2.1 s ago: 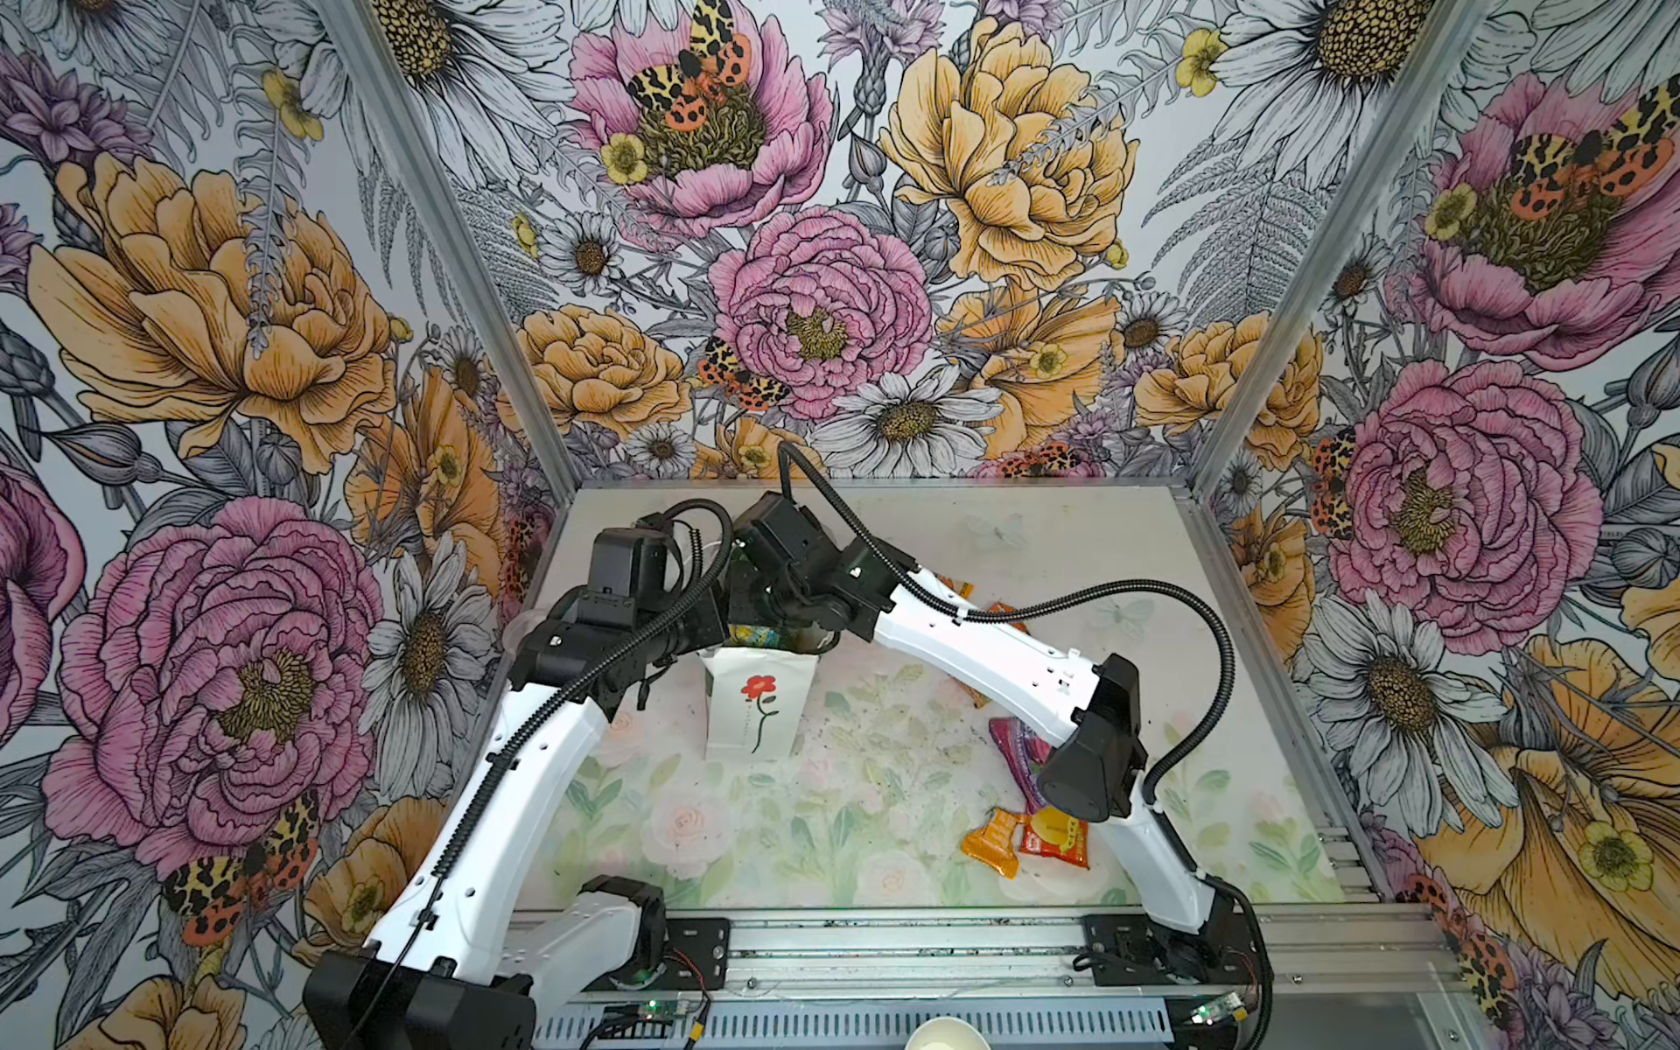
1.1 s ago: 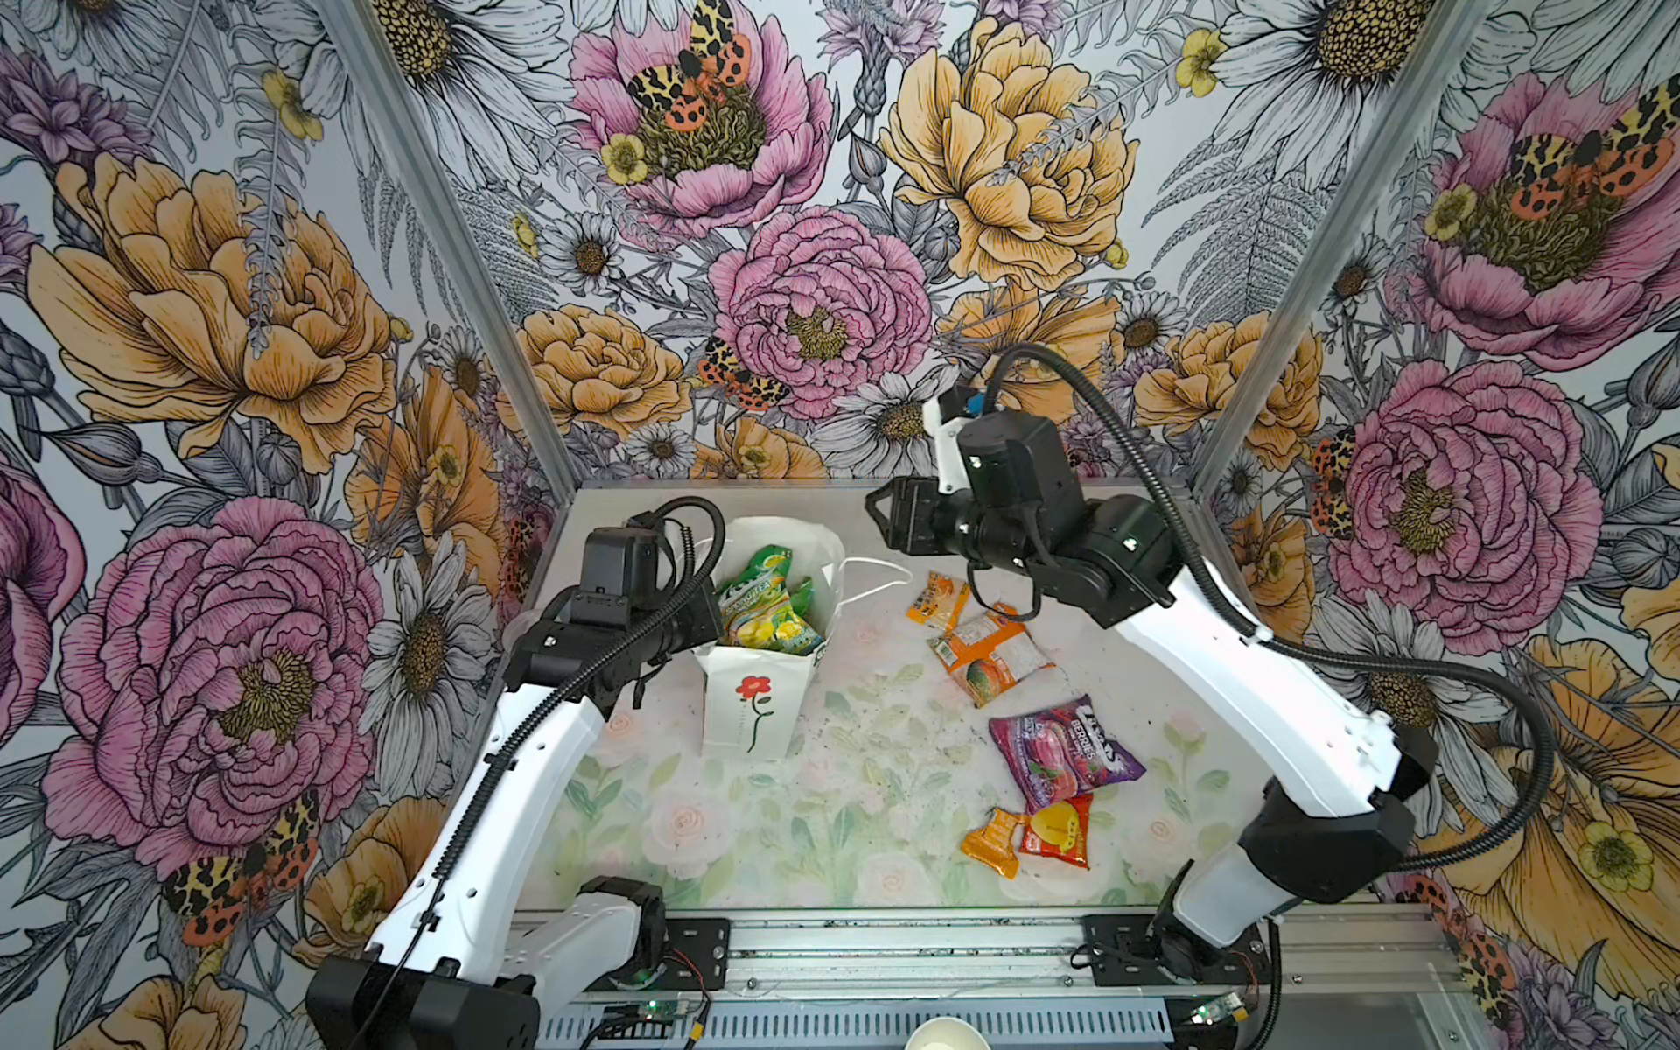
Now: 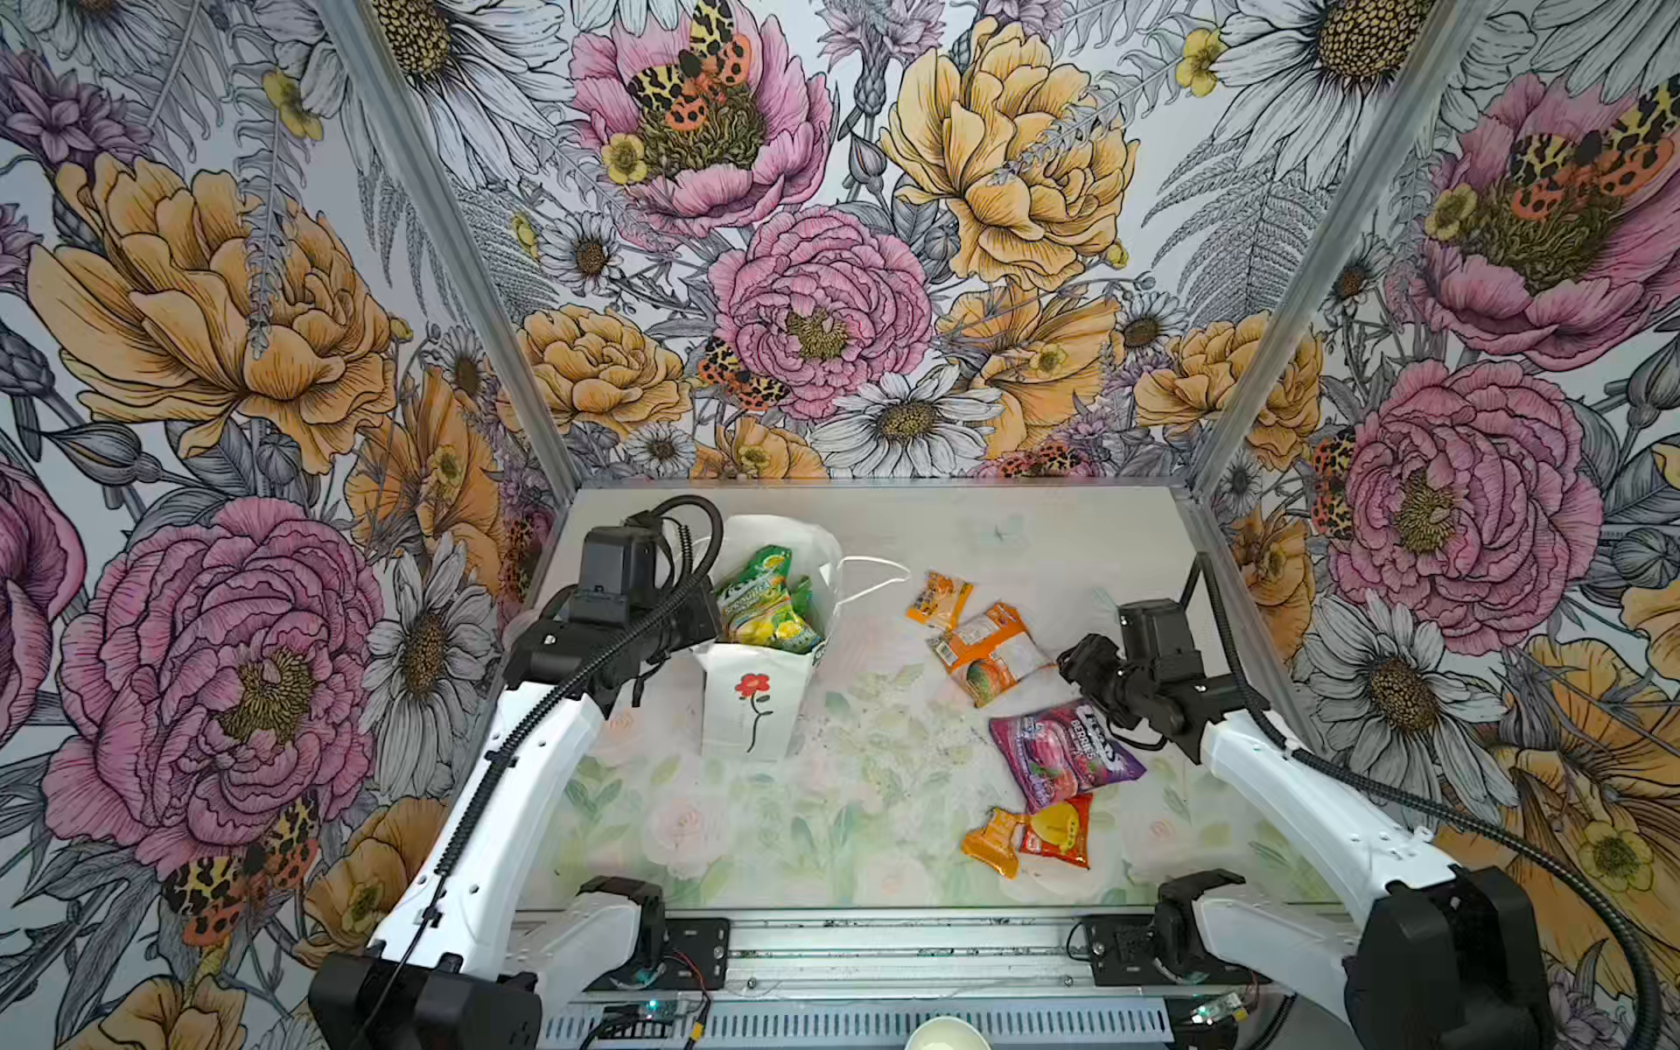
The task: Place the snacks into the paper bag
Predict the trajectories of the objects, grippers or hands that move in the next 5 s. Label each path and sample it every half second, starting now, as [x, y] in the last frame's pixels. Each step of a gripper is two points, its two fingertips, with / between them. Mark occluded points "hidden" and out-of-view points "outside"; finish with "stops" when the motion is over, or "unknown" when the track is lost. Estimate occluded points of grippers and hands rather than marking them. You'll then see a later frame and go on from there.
large orange snack bag: [990, 654] [986, 654] [984, 653] [984, 648] [996, 643] [1016, 630] [1016, 583] [982, 499] [898, 499] [857, 550] [817, 601]
robot's right gripper: [1060, 658]/[1089, 685] [1010, 656]/[1036, 683] [995, 663]/[1023, 689] [1002, 666]/[1003, 667] [1013, 655]/[1015, 656] [1028, 627]/[1029, 628] [1030, 577]/[1032, 578] [1001, 490]/[1002, 490] [915, 484]/[917, 485] [847, 531]/[849, 531] [818, 579]/[820, 578]

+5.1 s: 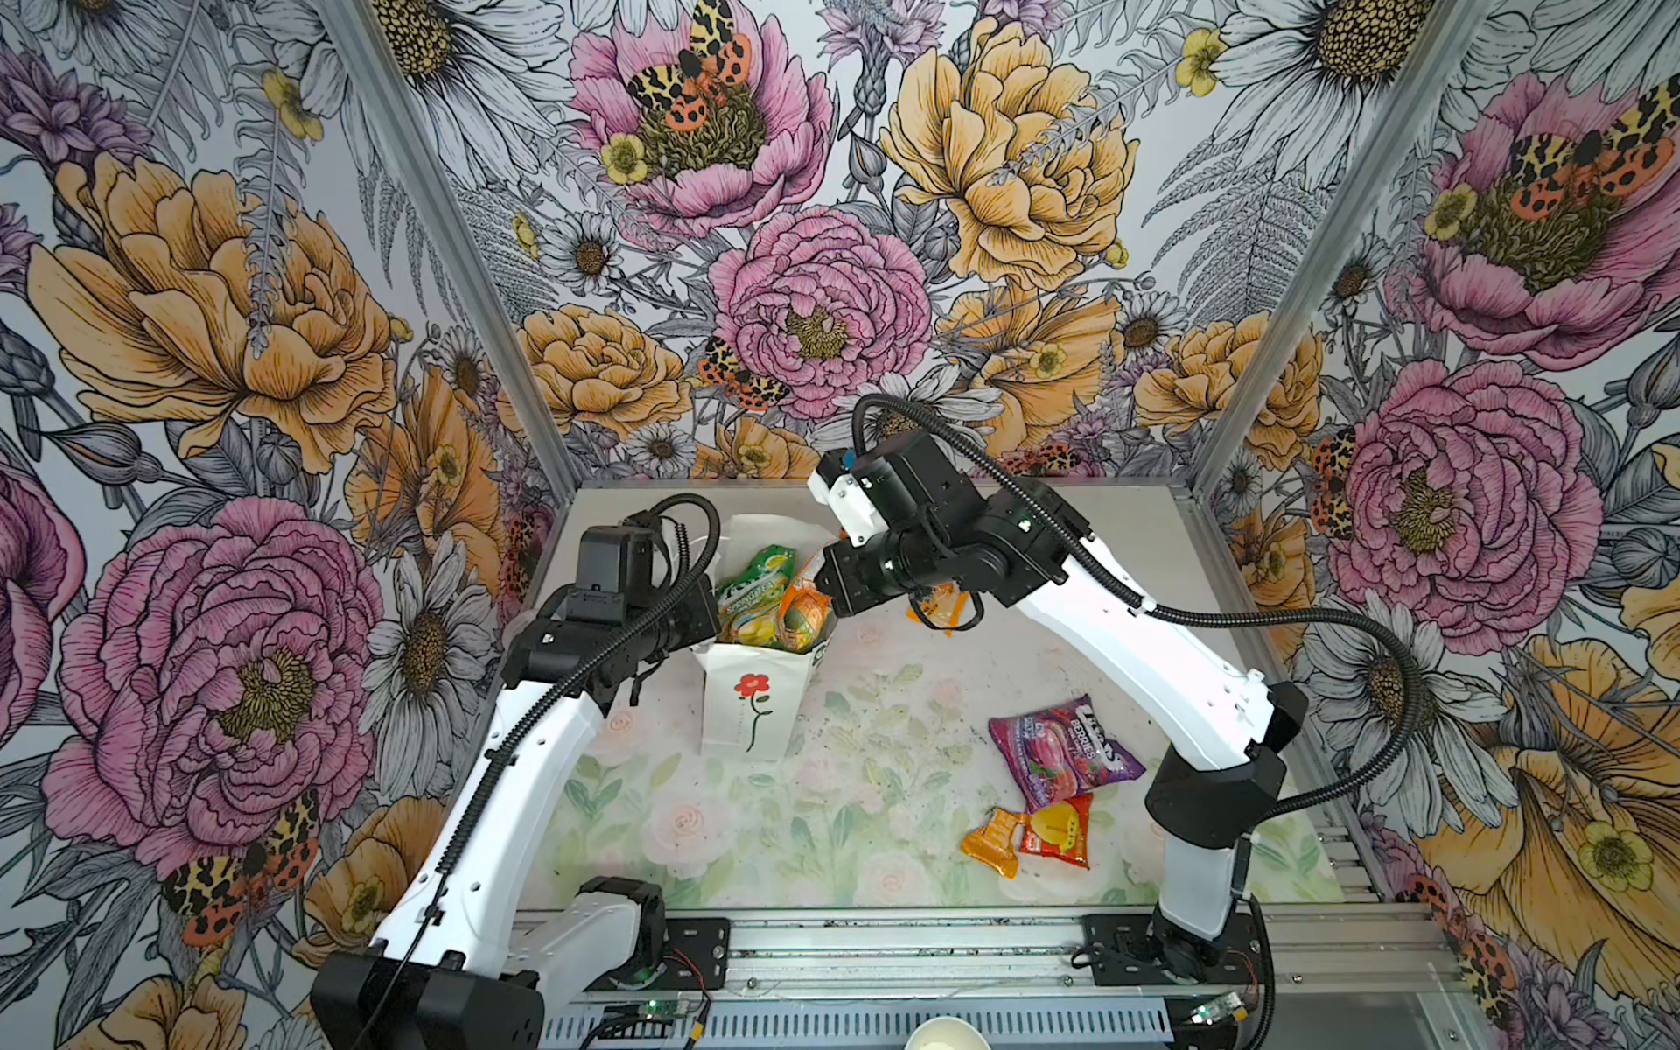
robot's right gripper: [821, 581]/[822, 580] [828, 596]/[830, 596] [811, 611]/[813, 610] [765, 610]/[766, 609] [742, 608]/[749, 607] [730, 602]/[755, 597] [775, 556]/[802, 550] [898, 549]/[933, 545] [1095, 636]/[1141, 662] [1081, 738]/[1122, 775] [1068, 758]/[1099, 794]

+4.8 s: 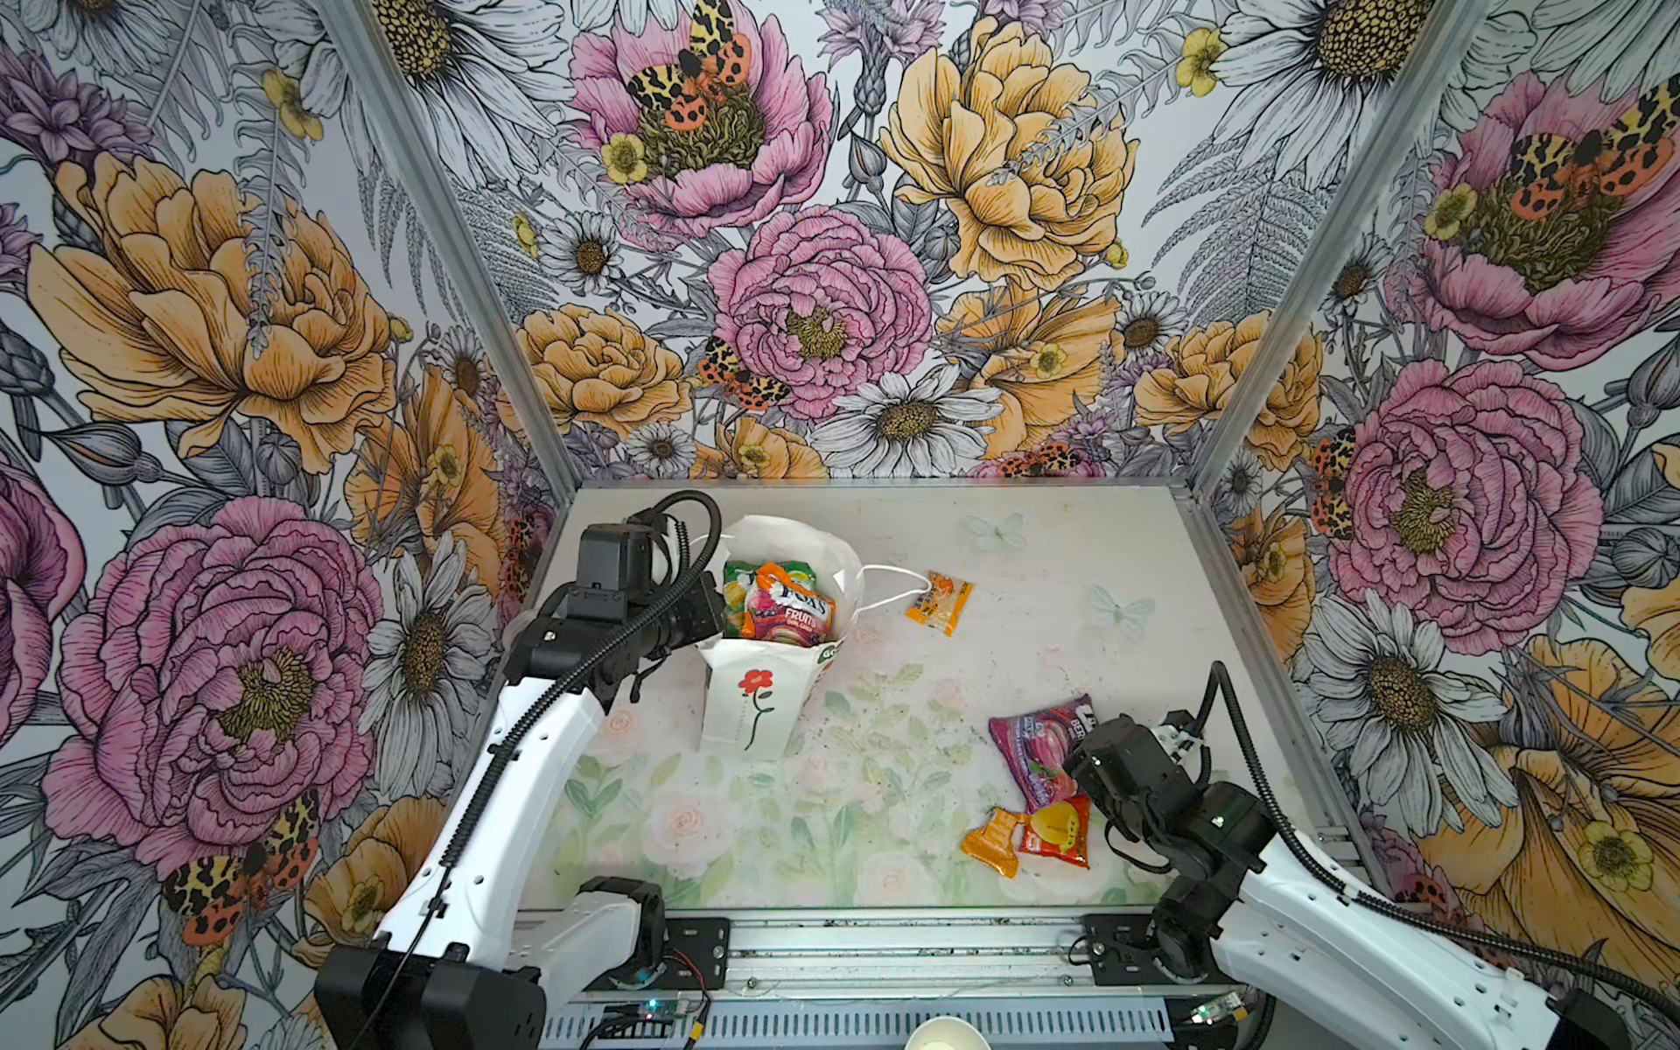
purple Fox's candy bag: [1063, 751] [1055, 745] [1050, 738] [1040, 722] [1035, 707] [1028, 605] [999, 536] [894, 519] [803, 572] [798, 580] [785, 591]
robot's right gripper: [1072, 748]/[1108, 786] [1067, 753]/[1091, 780] [1078, 745]/[1081, 748] [1064, 724]/[1068, 726] [1059, 708]/[1062, 710] [1052, 599]/[1056, 601] [1030, 526]/[1034, 527] [913, 488]/[917, 488] [820, 548]/[825, 547] [808, 560]/[812, 559] [796, 565]/[800, 564]

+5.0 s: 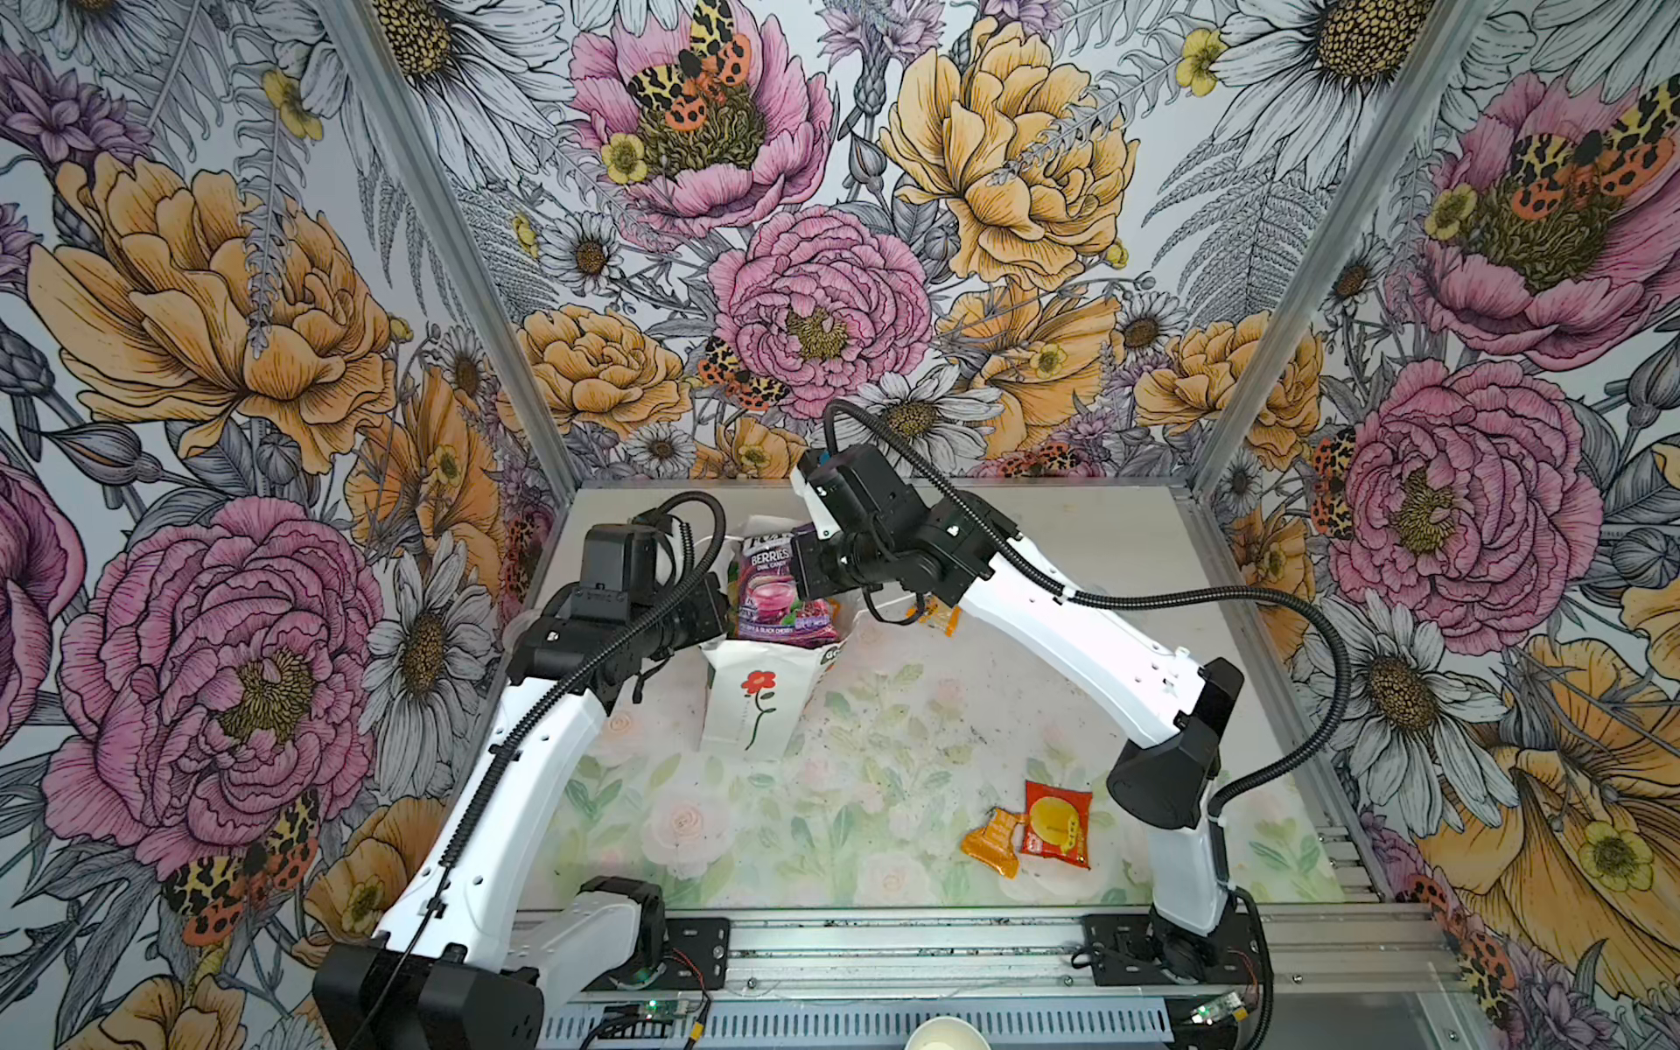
robot's right gripper: [796, 565]/[800, 564] [786, 578]/[790, 577] [769, 592]/[773, 591] [769, 594]/[776, 592] [755, 579]/[803, 568] [837, 529]/[896, 519] [1057, 575]/[1109, 598] [987, 584]/[1025, 606] [947, 586]/[978, 604] [937, 584]/[962, 597] [943, 589]/[946, 590]

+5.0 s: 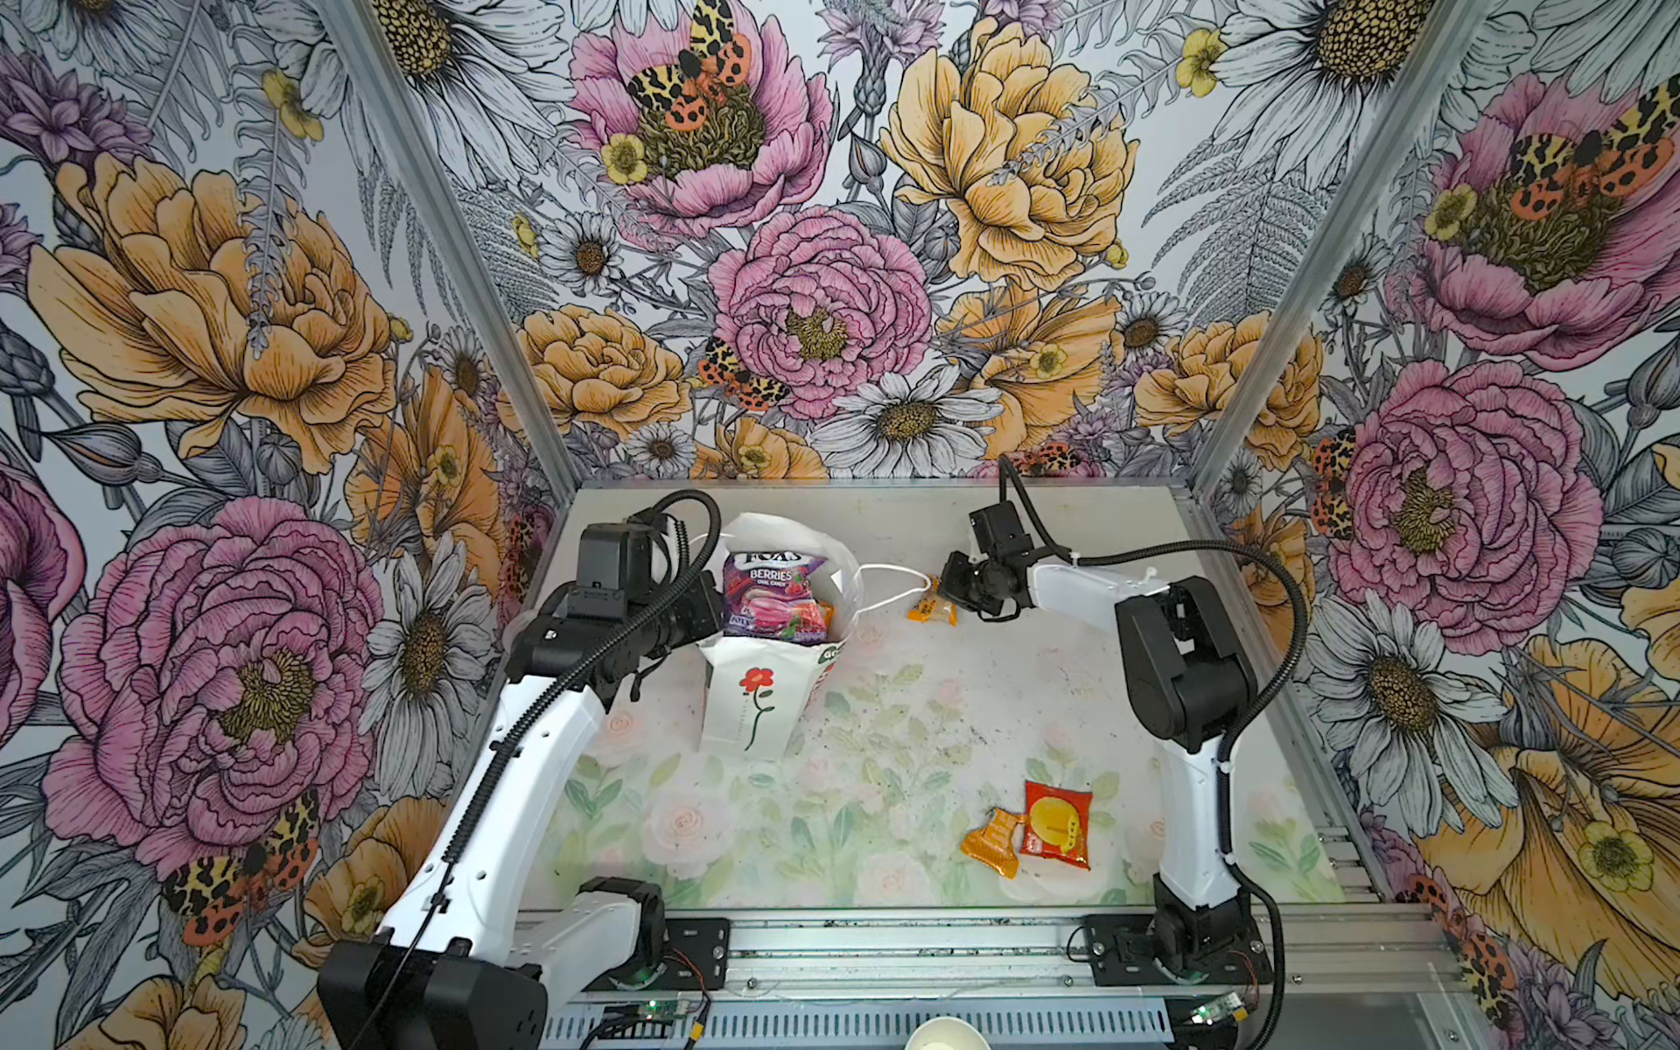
small orange snack packet: [937, 601] [954, 609] [971, 617] [982, 619] [953, 538] [892, 558] [831, 594] [816, 612] stops
robot's right gripper: [943, 589]/[946, 590] [957, 607]/[959, 608] [973, 602]/[976, 603] [986, 605]/[989, 606] [962, 520]/[965, 521] [867, 507]/[870, 506] [814, 564]/[817, 563] [810, 579]/[812, 578] [802, 595]/[805, 595] [793, 599]/[809, 594] [850, 552]/[885, 543]

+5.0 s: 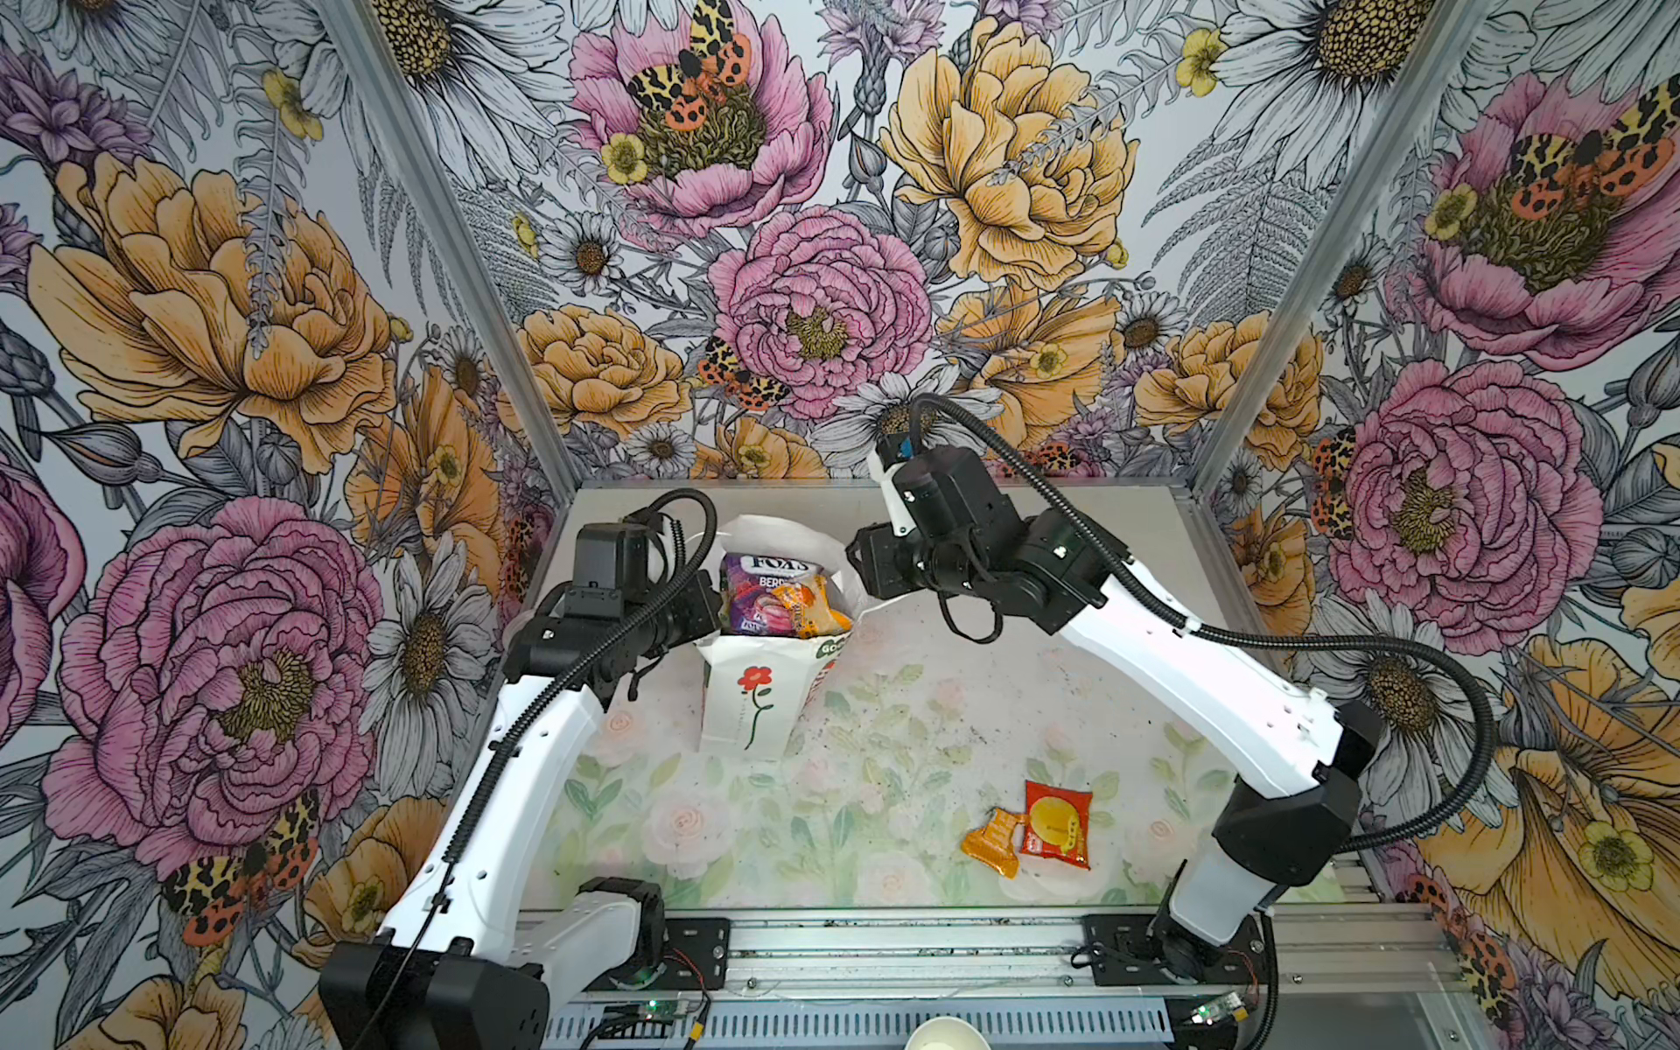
white paper bag with red flower: [774, 638] [774, 638] [780, 638] [820, 634] [896, 619] [888, 631] stops
purple Fox's candy bag: [772, 598] [774, 601] [781, 601] [825, 596] [900, 588] stops
small orange snack packet: [811, 609] [814, 612] [818, 612] [857, 610] [932, 596] [918, 612] stops
robot's left gripper: [718, 601]/[721, 600] [717, 600]/[719, 599] [733, 602]/[735, 601] [772, 599]/[775, 598] [843, 600]/[845, 600] [835, 608]/[836, 608] stops
robot's right gripper: [850, 552]/[885, 543] [845, 614]/[874, 607] [852, 609]/[854, 608] [881, 593]/[883, 593] [967, 600]/[969, 600] [938, 589]/[940, 589] [924, 584]/[940, 583] [955, 542]/[992, 544] [1080, 587]/[1120, 595] [1079, 745]/[1125, 766] [1054, 814]/[1092, 839]

